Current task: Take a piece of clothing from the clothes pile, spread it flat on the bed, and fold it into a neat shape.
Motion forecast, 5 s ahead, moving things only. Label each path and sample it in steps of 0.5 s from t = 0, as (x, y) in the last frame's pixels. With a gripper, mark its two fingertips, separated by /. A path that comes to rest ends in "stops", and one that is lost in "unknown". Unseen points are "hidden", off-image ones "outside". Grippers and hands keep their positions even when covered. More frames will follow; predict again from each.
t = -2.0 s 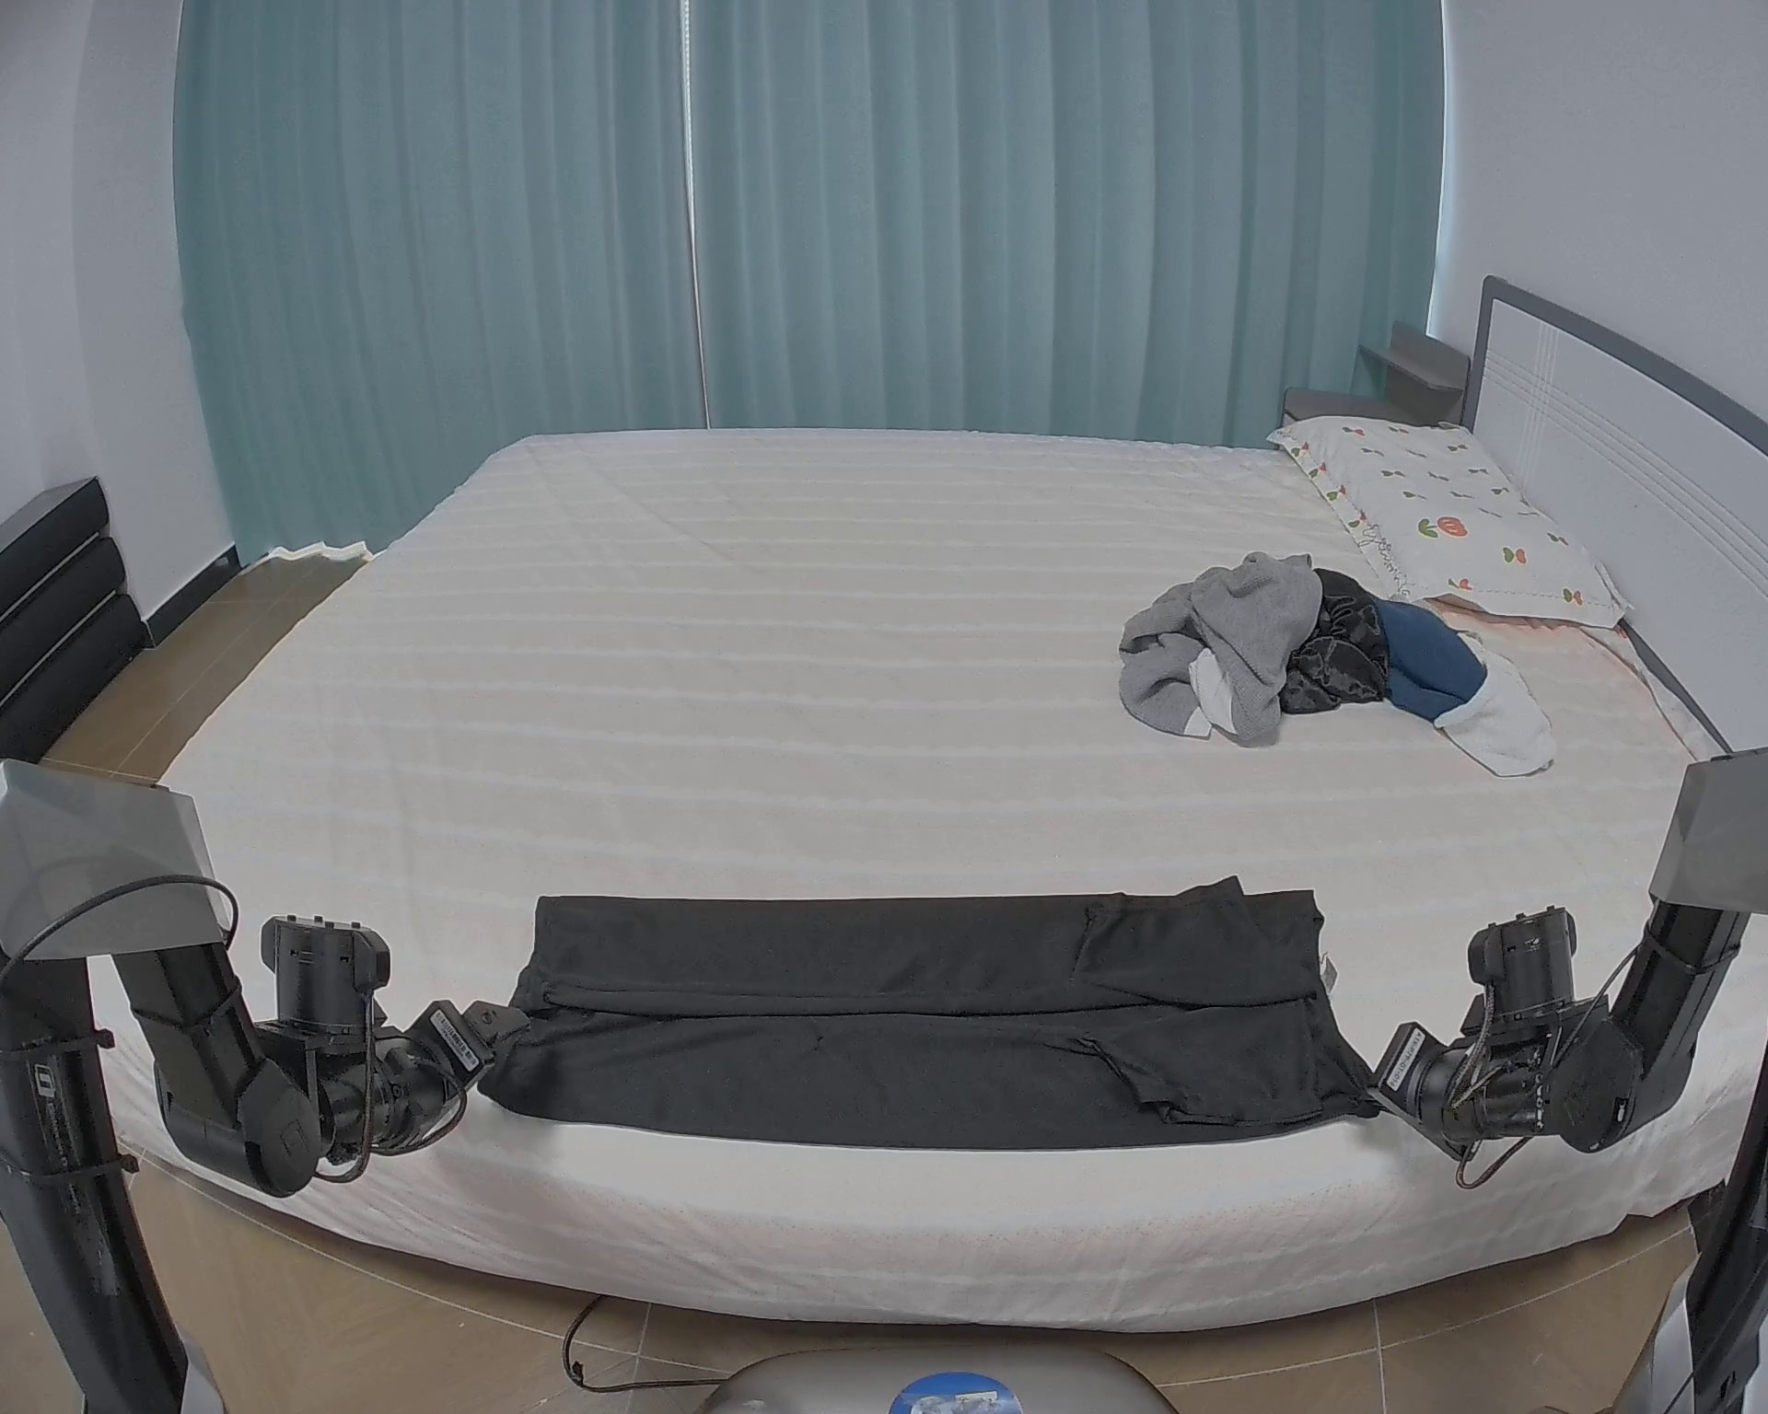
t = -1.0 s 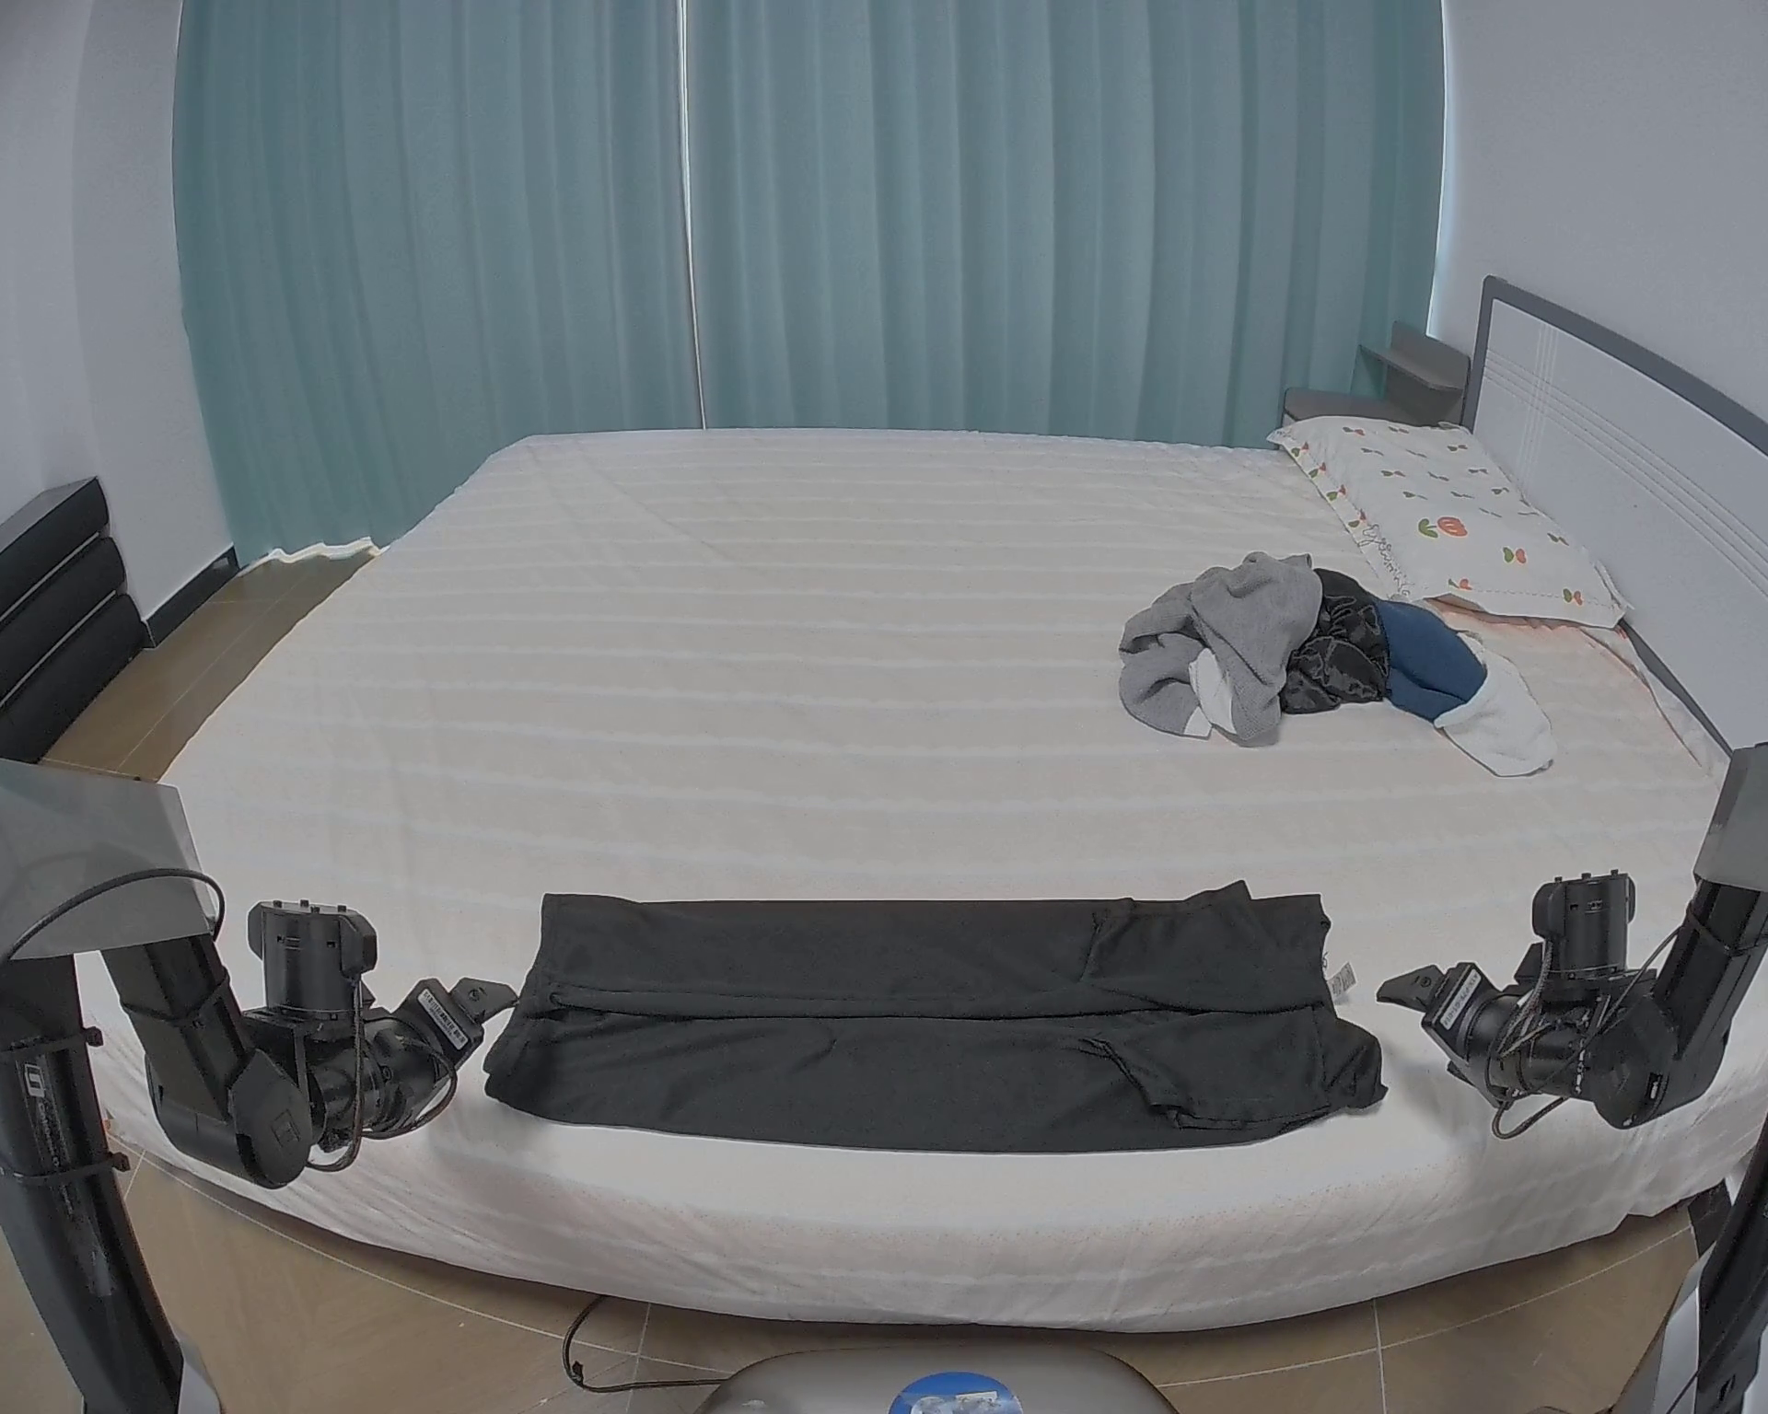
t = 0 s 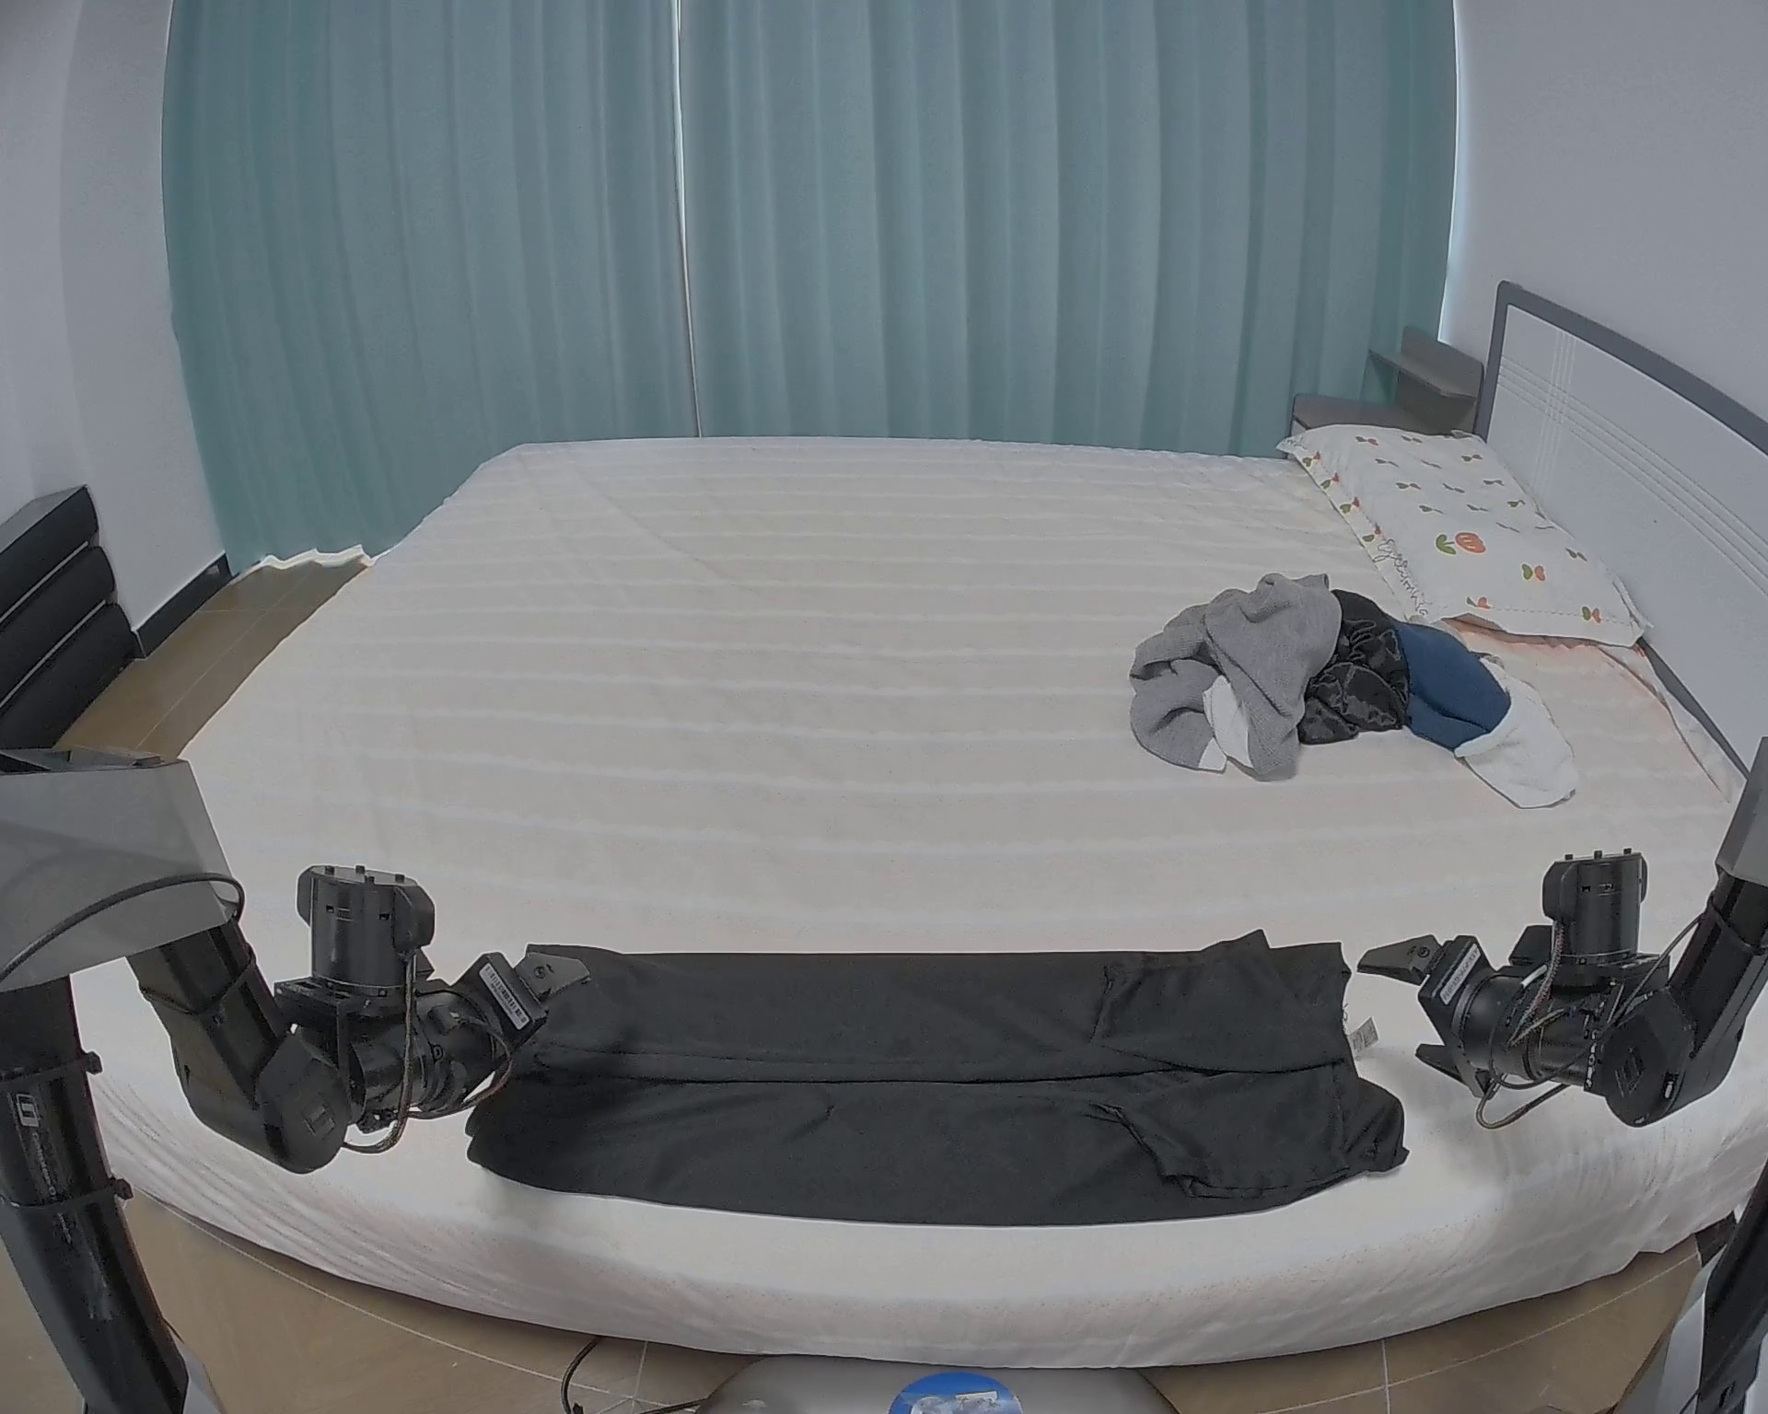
robot's left gripper: (501, 1053)/(582, 977) (504, 1073)/(591, 1004) (546, 1040)/(551, 1035) (527, 997)/(532, 994) (531, 1027)/(536, 1023) (503, 1048)/(551, 1018) (476, 1043)/(559, 978) (506, 1041)/(587, 1002) (514, 1069)/(598, 1035) (532, 1060)/(538, 1058) (502, 1053)/(507, 1051)
robot's right gripper: (1370, 951)/(1424, 1037) (1364, 951)/(1419, 1037) (1329, 948)/(1385, 1038) (1291, 937)/(1339, 1038) (1284, 948)/(1335, 1045) (1287, 961)/(1339, 1056) (1305, 933)/(1354, 1032) stops

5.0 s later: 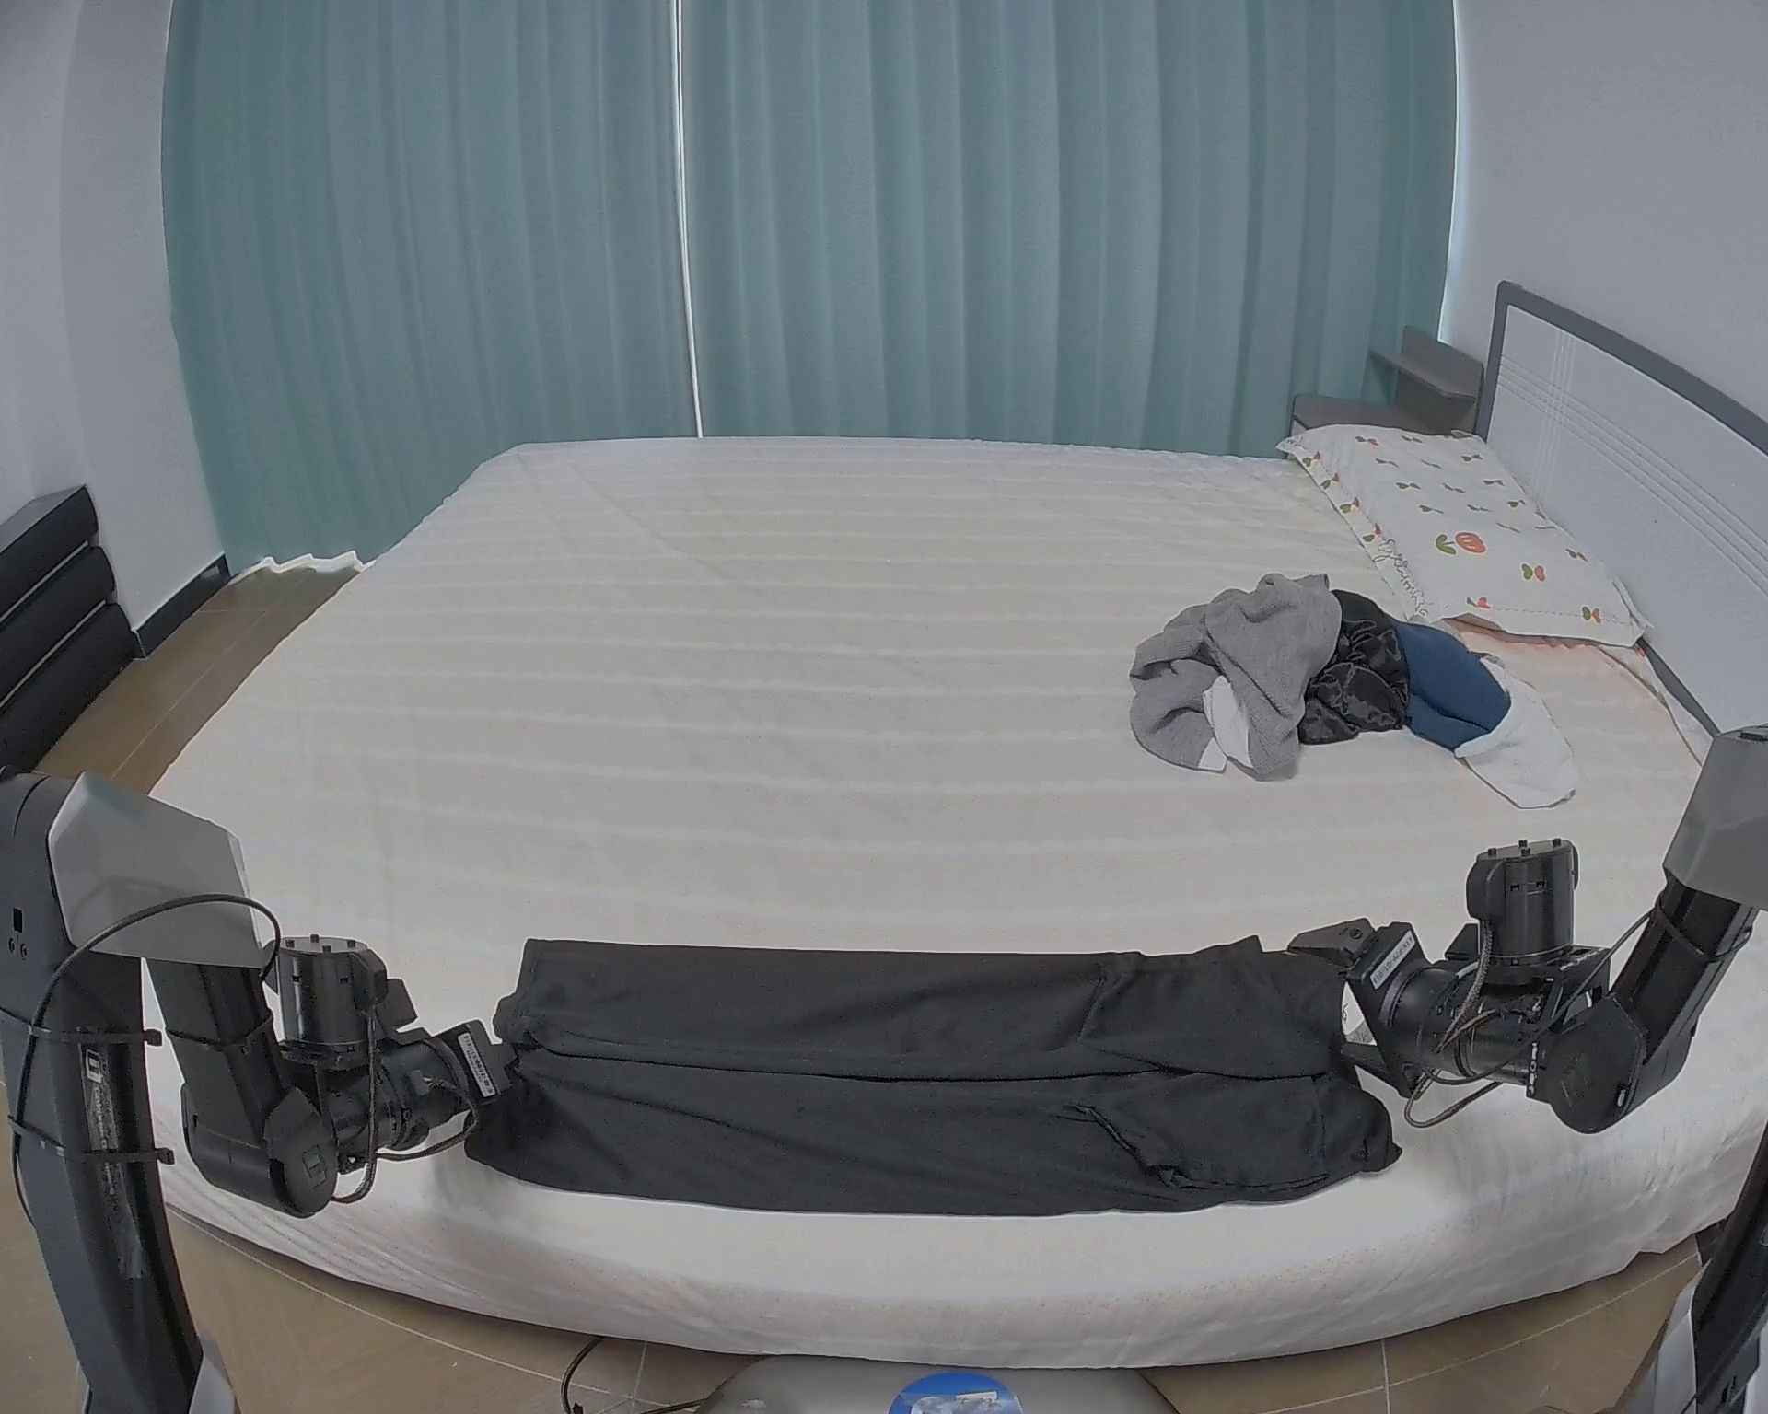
robot's left gripper: (502, 1053)/(507, 1051) (509, 1056)/(514, 1054) (514, 1054)/(519, 1052) (520, 1054)/(525, 1052) (521, 1042)/(525, 1040) (523, 1048)/(529, 1044) (457, 1072)/(536, 1021) (447, 1013)/(518, 951) (506, 1017)/(599, 988) (540, 1041)/(579, 1032) (549, 1013)/(557, 1011)
robot's right gripper: (1299, 935)/(1349, 1035) (1281, 962)/(1342, 1048) (1256, 1017)/(1327, 1081) (1290, 1076)/(1299, 1082) (1325, 1046)/(1328, 1049) (1324, 1043)/(1329, 1048) (1334, 979)/(1393, 1051) (1362, 938)/(1396, 1032) (1360, 946)/(1390, 1042) stops

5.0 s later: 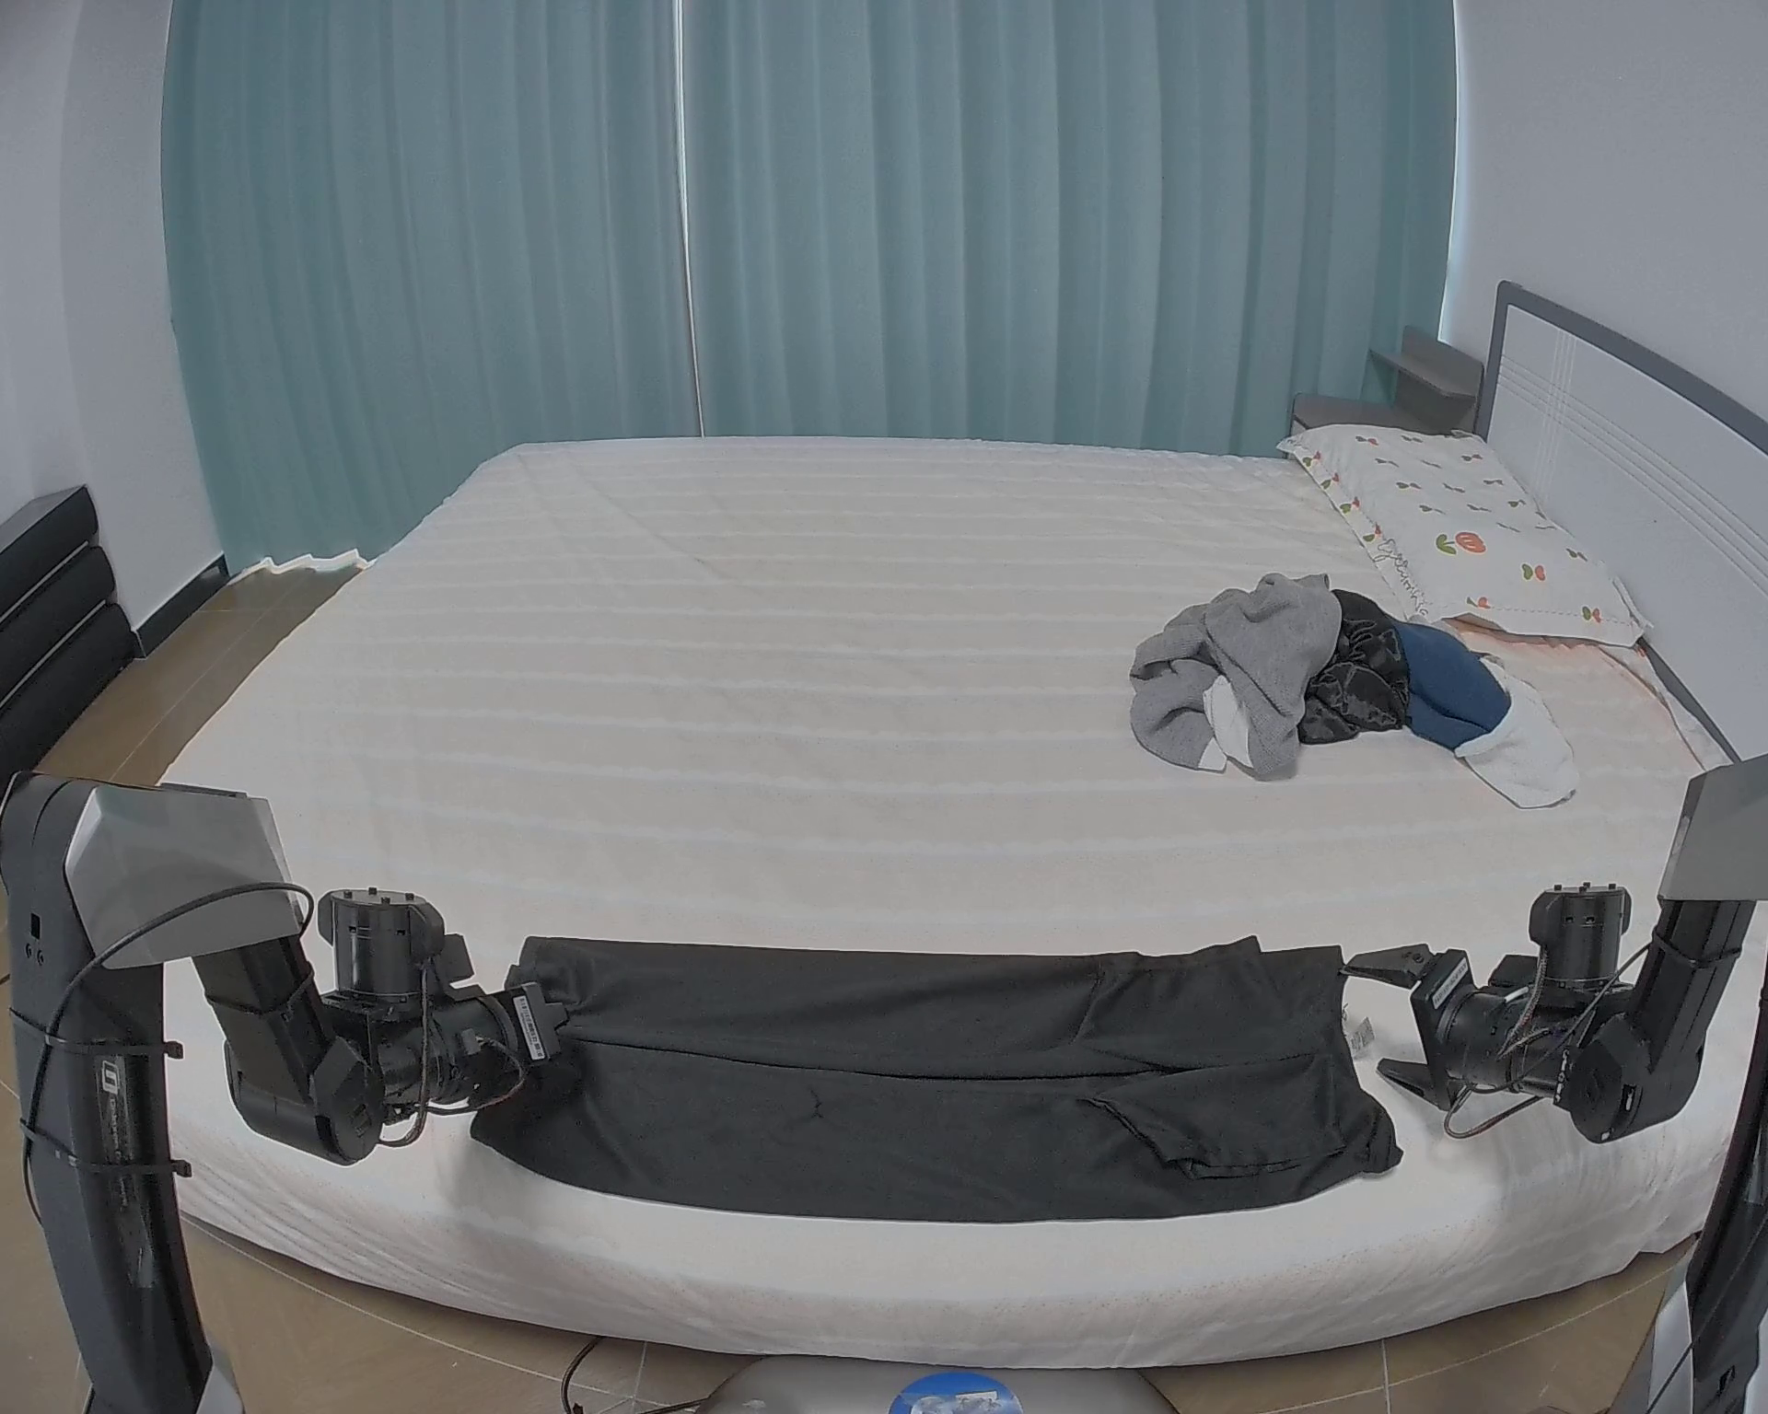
black trousers: (942, 1080) (942, 1063) (942, 1043) (919, 1032) (864, 1039) (806, 1044) (755, 1052) (743, 1064) (743, 1066) (746, 1050) (765, 1019)
robot's left gripper: (549, 1013)/(557, 1011) (550, 997)/(559, 994) (569, 971)/(577, 967) (580, 950)/(589, 946) (636, 928)/(646, 924) (725, 882)/(736, 878) (826, 893)/(838, 888) (818, 946)/(941, 893) (734, 965)/(863, 895) (688, 1048)/(793, 956) (643, 1059)/(725, 960)

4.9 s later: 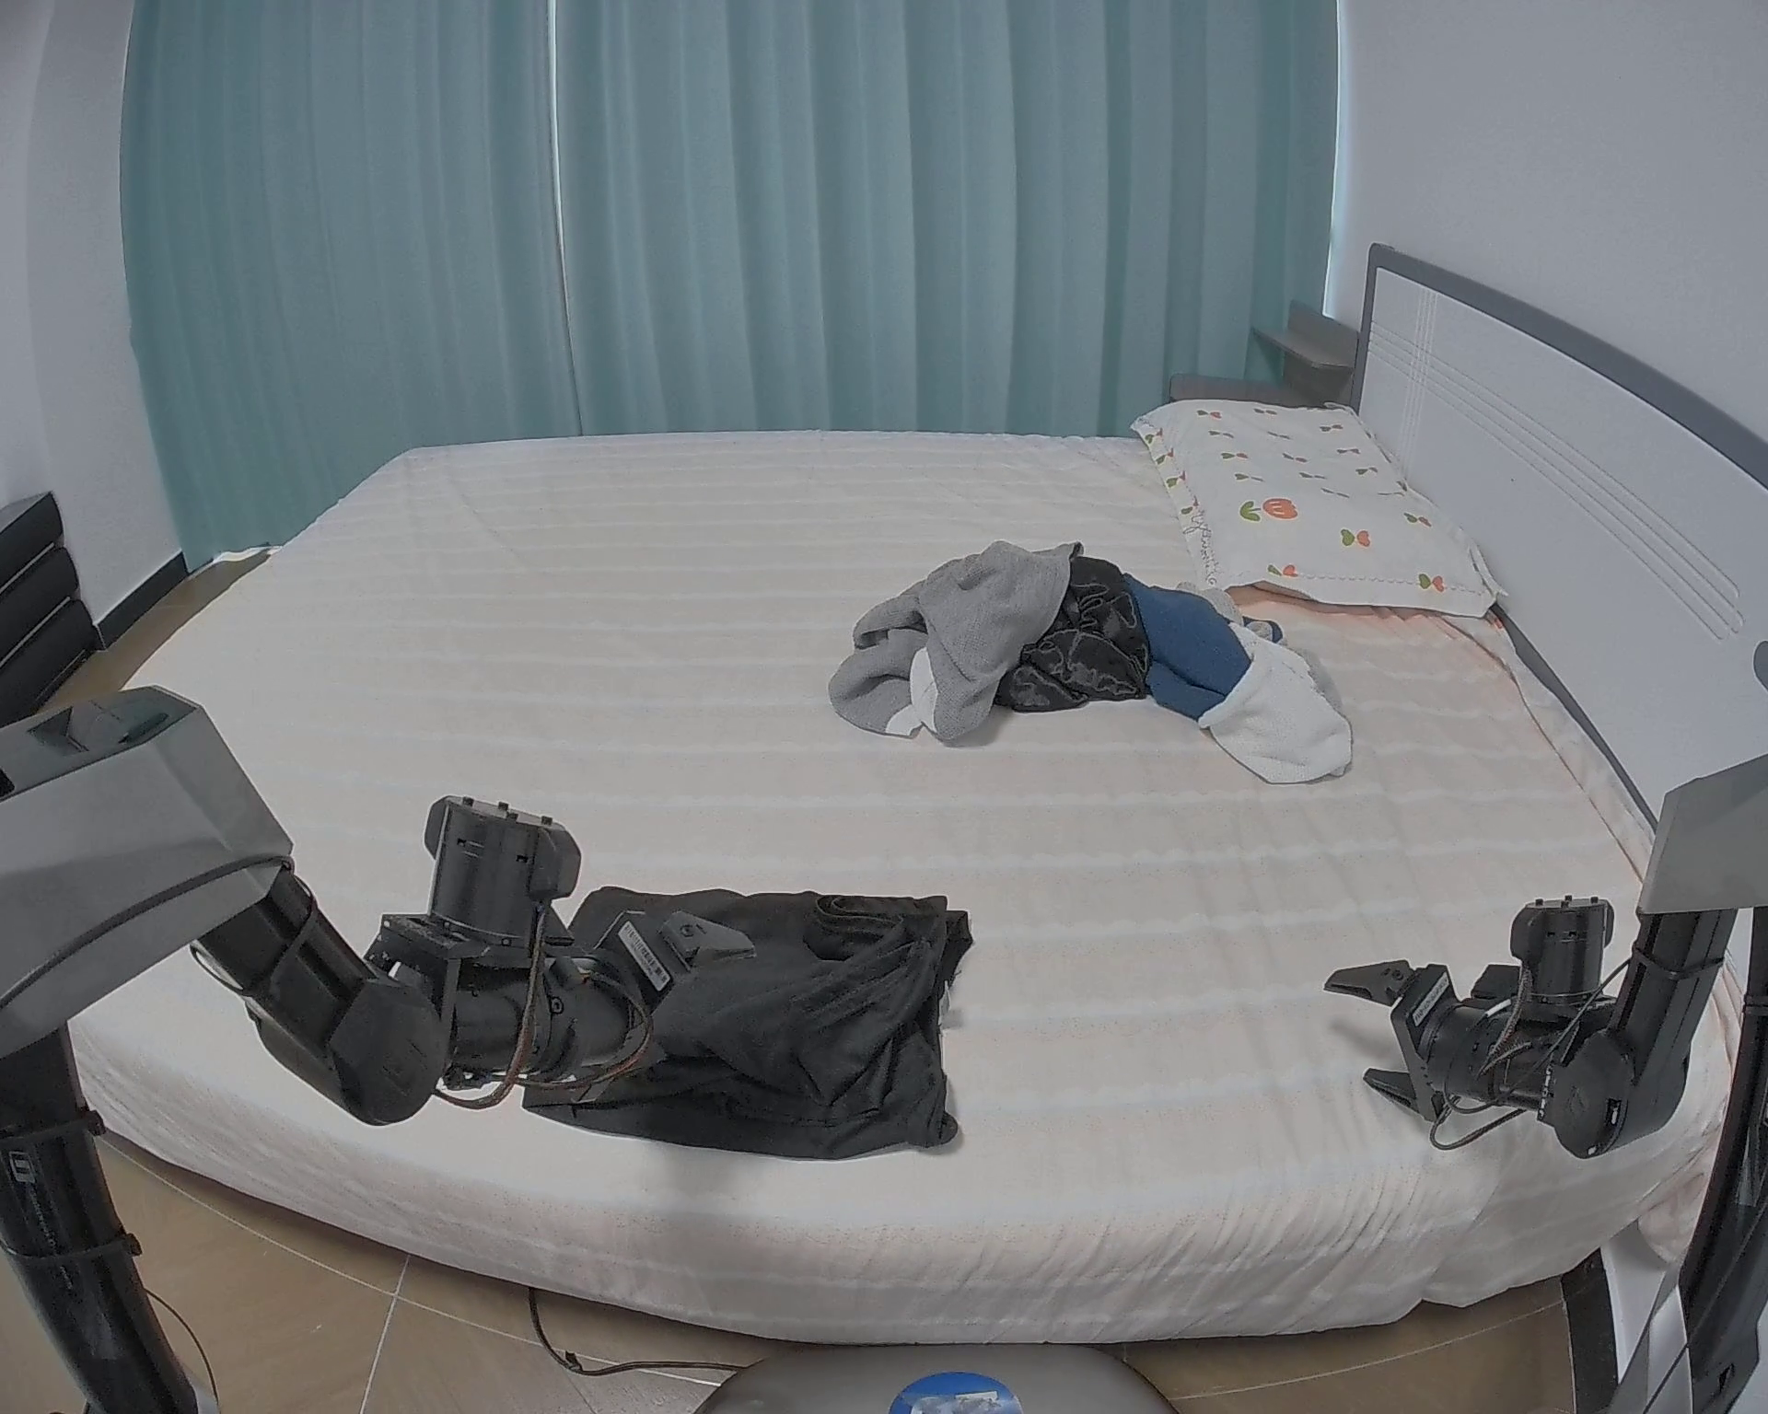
black trousers: (751, 1019) (819, 1021) (887, 1023) (978, 1022) (1057, 1025) (1064, 1033) (1064, 1033) (1066, 1033) (1078, 1038) (1080, 1049) (1085, 1063)
robot's left gripper: (652, 1054)/(736, 955) (606, 1047)/(668, 933) (592, 1044)/(648, 929) (591, 1046)/(648, 932) stops
robot's right gripper: (1336, 972)/(1372, 1062) (1332, 969)/(1375, 1056) (1194, 1001)/(1273, 1068) (1109, 1012)/(1218, 1053) (1128, 973)/(1253, 977) (1124, 986)/(1248, 988) (1173, 1024)/(1293, 1021) (1271, 1069)/(1385, 1062) (1300, 1008)/(1405, 1021) (1151, 935)/(1252, 985) (1043, 955)/(1147, 1002)

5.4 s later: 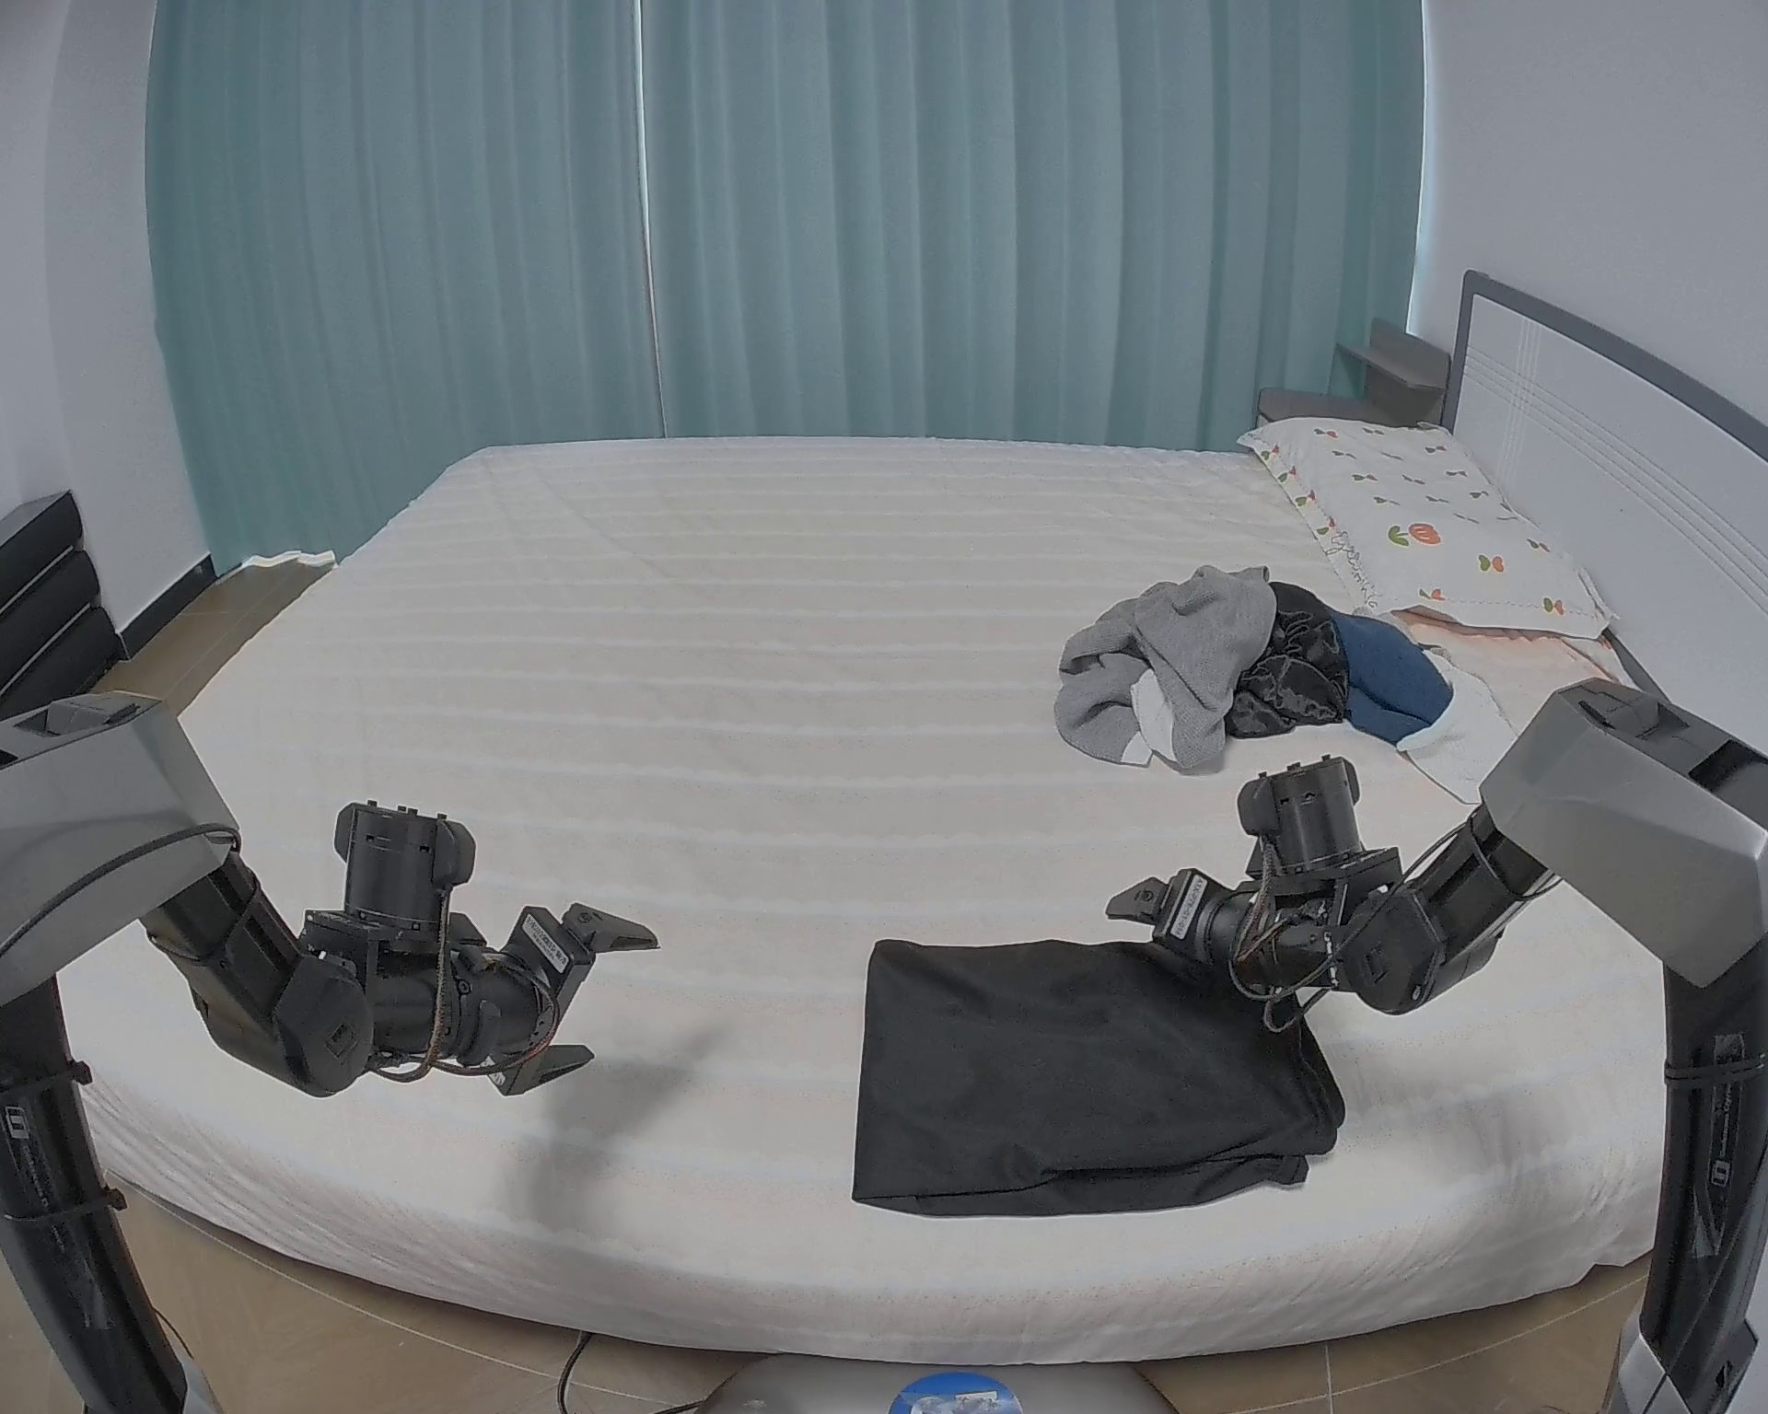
black trousers: (1088, 1074) (1088, 1074) (1072, 1077) (1003, 1086) (961, 1091) stops
robot's left gripper: (591, 1052)/(652, 943) (591, 1050)/(652, 940) (603, 1051)/(666, 942) (604, 1031)/(672, 926) (678, 992)/(775, 921) (753, 970)/(766, 962) (747, 970)/(752, 966) (743, 975)/(749, 971) (741, 976)/(751, 970) (692, 1001)/(779, 924) (668, 1005)/(748, 919)
robot's right gripper: (1132, 890)/(1224, 947) (1216, 882)/(1303, 941) (1215, 861)/(1286, 938) (1193, 886)/(1262, 963) (1138, 896)/(1207, 975) (1109, 898)/(1178, 973) (1129, 933)/(1146, 950) (1166, 936)/(1170, 940) (1174, 937)/(1181, 944) (1162, 963)/(1232, 1033) (1166, 1095)/(1231, 1122)

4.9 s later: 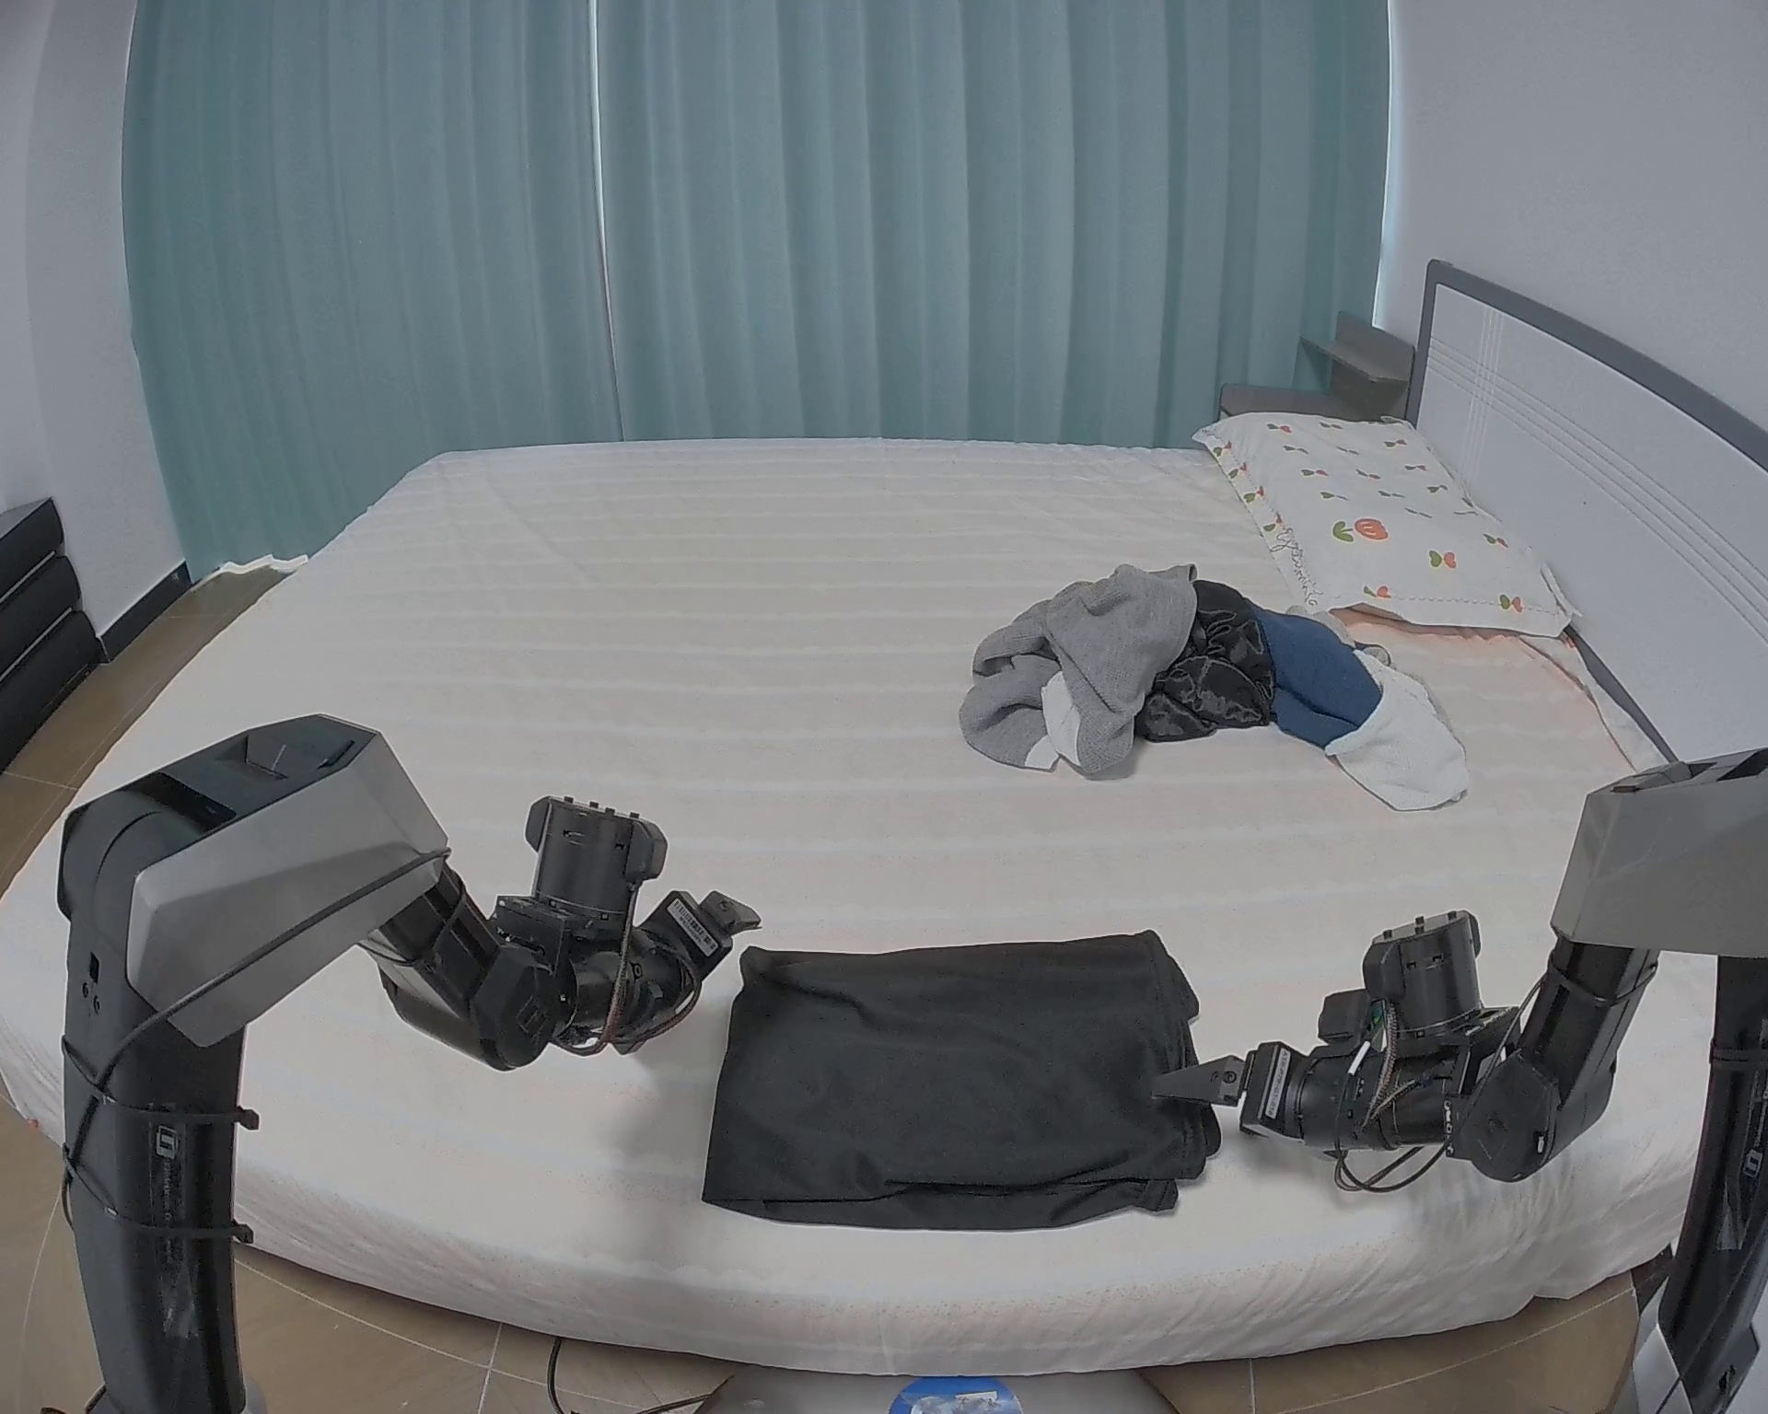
robot's right gripper: (1161, 1081)/(1241, 1117) (1208, 1150)/(1213, 1150) (1224, 1120)/(1229, 1121) (1222, 1123)/(1247, 1126) (1157, 932)/(1229, 984) (1118, 872)/(1184, 932) (1107, 876)/(1174, 935) (1137, 914)/(1145, 920) (1167, 894)/(1171, 897) (1178, 895)/(1182, 898) (1186, 914)/(1190, 917)

